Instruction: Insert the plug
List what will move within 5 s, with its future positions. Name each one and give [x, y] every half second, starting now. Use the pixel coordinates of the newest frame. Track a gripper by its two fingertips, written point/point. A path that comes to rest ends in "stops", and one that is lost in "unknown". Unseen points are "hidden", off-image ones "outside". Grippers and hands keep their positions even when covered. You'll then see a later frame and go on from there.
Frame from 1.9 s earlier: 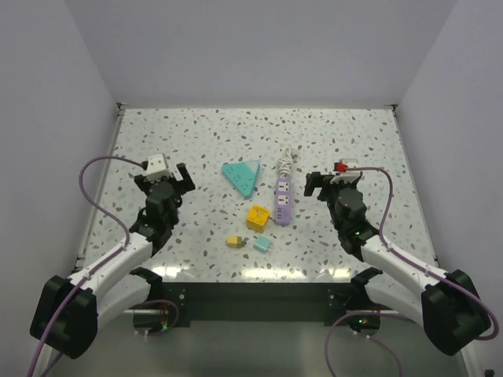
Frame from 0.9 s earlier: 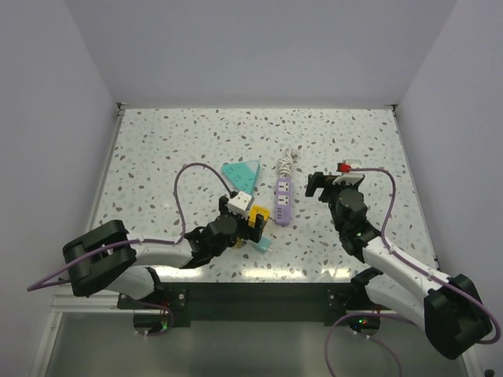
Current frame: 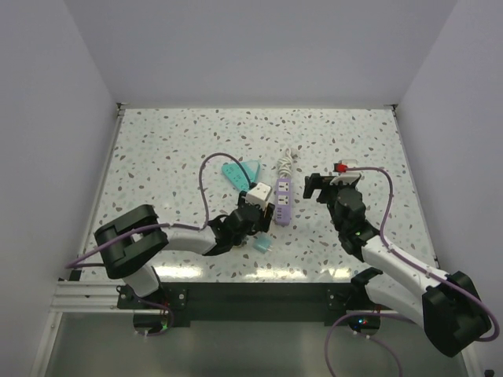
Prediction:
yellow cube socket adapter: hidden [255, 200] [262, 196] [269, 196] [270, 194] [265, 189] [262, 195] [256, 207] [257, 220] [258, 225] [261, 230]
robot's left gripper: [255, 204]/[271, 212] [246, 190]/[261, 194] [252, 187]/[265, 189] [260, 187]/[271, 188] [261, 188]/[271, 188] [253, 183]/[264, 191] [231, 177]/[239, 200] [239, 196]/[238, 228] [256, 199]/[251, 232] [261, 213]/[255, 234] [265, 217]/[257, 239]
robot's right gripper: [306, 176]/[333, 176] [281, 189]/[302, 175] [266, 209]/[281, 186] [262, 210]/[278, 186] [261, 203]/[272, 187] [255, 197]/[265, 181] [259, 200]/[270, 190] [253, 212]/[259, 205] [256, 223]/[258, 218] [257, 229]/[258, 225] [260, 230]/[262, 225]

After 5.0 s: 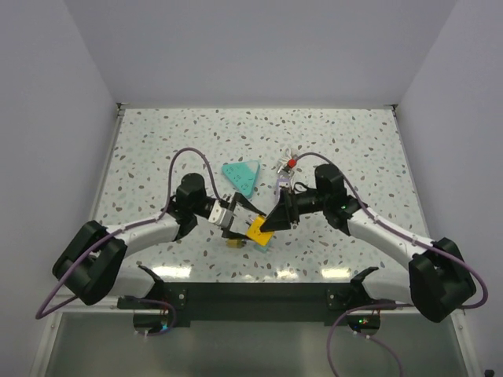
yellow cube socket adapter: [261, 230] [265, 222] [263, 203] [262, 200] [262, 198] [264, 195] [286, 179] [291, 181] [292, 182] [291, 186] [291, 187]
teal triangular power strip: [243, 176] [243, 176] [243, 176] [243, 176] [243, 176] [243, 176] [243, 176] [243, 177] [242, 179] [236, 188] [232, 188]
robot's left gripper: [265, 218]/[257, 240] [267, 213]/[261, 234] [262, 204]/[261, 213] [263, 199]/[262, 211] [263, 198]/[262, 212] [263, 192]/[263, 210] [256, 160]/[269, 178] [243, 155]/[262, 168] [238, 161]/[257, 172] [233, 170]/[252, 178] [228, 168]/[240, 170]
robot's right gripper: [261, 228]/[263, 223] [265, 202]/[273, 189] [267, 211]/[276, 186] [266, 205]/[278, 181] [261, 206]/[268, 189] [262, 203]/[268, 187] [282, 184]/[294, 172] [287, 186]/[300, 175] [287, 187]/[300, 176] [285, 190]/[298, 180] [286, 191]/[299, 181]

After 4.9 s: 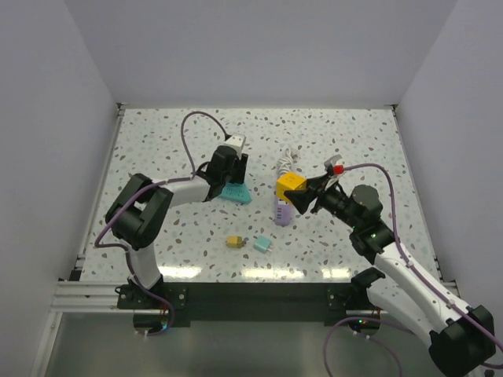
teal triangular power strip: [233, 188] [223, 187] [219, 195] [215, 202] [215, 203] [211, 201] [209, 200] stops
robot's left gripper: [229, 168]/[243, 172] [220, 162]/[225, 162] [197, 179]/[222, 181] [201, 185]/[226, 189] [209, 202]/[234, 210] [210, 202]/[235, 211] [211, 199]/[235, 208] [214, 190]/[237, 201] [217, 181]/[240, 193] [211, 190]/[234, 202] [209, 192]/[232, 204]

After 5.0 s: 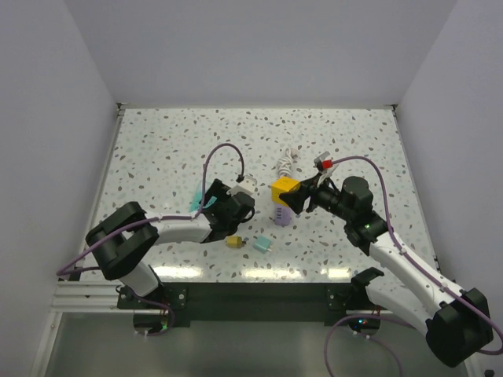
yellow cube socket adapter: [286, 191] [286, 191] [284, 192] [285, 191] [285, 190] [285, 190] [284, 192] [283, 190] [274, 165] [263, 168] [255, 170]
teal triangular power strip: [207, 199] [204, 195] [204, 196] [201, 195] [204, 195] [206, 193] [214, 186] [226, 180] stops
robot's left gripper: [209, 192]/[232, 204] [204, 183]/[226, 193] [197, 185]/[223, 188] [184, 207]/[211, 204] [183, 212]/[210, 208] [188, 204]/[214, 202] [196, 198]/[220, 198] [220, 196]/[243, 200] [220, 197]/[245, 202] [198, 188]/[222, 188] [201, 185]/[223, 184]
robot's right gripper: [281, 194]/[293, 184] [281, 194]/[292, 184] [279, 195]/[291, 186] [280, 194]/[292, 183] [281, 194]/[292, 183] [281, 194]/[292, 184] [280, 195]/[291, 185] [279, 193]/[291, 184] [272, 169]/[285, 160] [258, 169]/[266, 156] [253, 175]/[258, 161]

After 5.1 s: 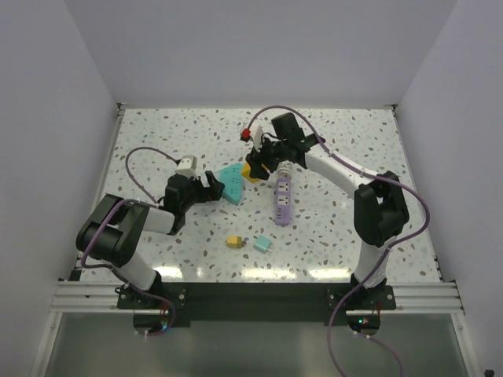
teal triangular power strip: [229, 182] [229, 182] [231, 182] [235, 184] [237, 185] [239, 187] stops
robot's left gripper: [202, 185]/[223, 184] [208, 180]/[226, 179] [212, 177]/[227, 176] [220, 175]/[229, 176] [223, 174]/[232, 176] stops

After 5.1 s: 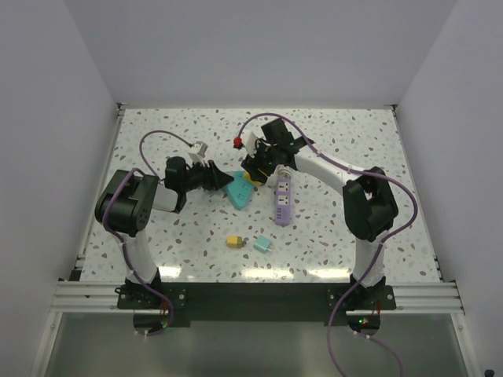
teal triangular power strip: [240, 188] [240, 188] [240, 188] [240, 188] [240, 188] [239, 188] [239, 187] [237, 185] [235, 183] [232, 183] [230, 183]
robot's right gripper: [252, 178]/[258, 164] [252, 178]/[258, 164] [252, 180]/[258, 166] [250, 178]/[257, 164] [246, 178]/[254, 164] [248, 179]/[257, 167] [248, 179]/[259, 168] [245, 180]/[257, 170] [242, 181]/[256, 172] [239, 181]/[253, 174] [237, 180]/[251, 173]

